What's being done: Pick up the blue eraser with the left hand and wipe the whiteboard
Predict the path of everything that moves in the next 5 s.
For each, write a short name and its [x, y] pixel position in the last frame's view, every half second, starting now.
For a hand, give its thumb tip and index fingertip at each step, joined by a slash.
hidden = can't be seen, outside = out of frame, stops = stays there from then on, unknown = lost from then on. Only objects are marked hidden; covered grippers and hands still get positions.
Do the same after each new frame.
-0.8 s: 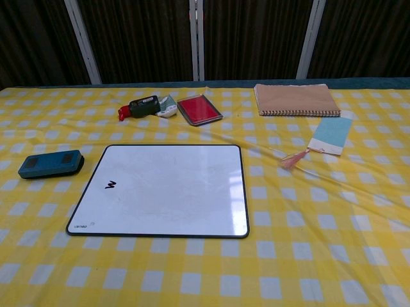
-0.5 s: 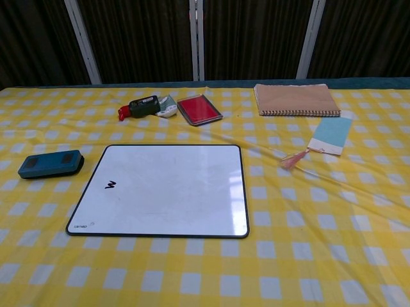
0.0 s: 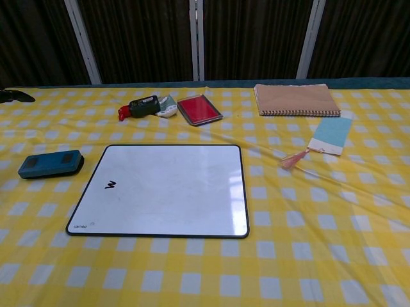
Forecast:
blue eraser: [51, 164] [51, 164] [51, 164] [67, 158] [113, 165] [124, 178] [123, 186] [120, 177] [121, 194] [119, 188] [115, 180]
left robot hand: [0, 141]/[35, 100] [36, 171]/[67, 133] [47, 174]/[66, 146] [63, 167]/[73, 149] [108, 174]/[116, 157] [119, 188]/[124, 173] [119, 196]/[121, 182] [117, 189]/[118, 175] [116, 206]/[119, 191] [116, 199]/[116, 184] [112, 191]/[113, 177]

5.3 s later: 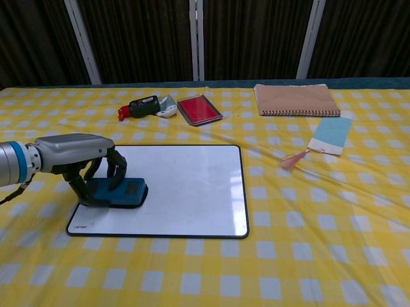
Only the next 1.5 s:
blue eraser: [113, 193] [116, 187] [97, 171] [60, 155]
left robot hand: [109, 204]/[111, 189] [112, 200]/[113, 184] [94, 182]/[94, 168] [58, 166]/[57, 152]

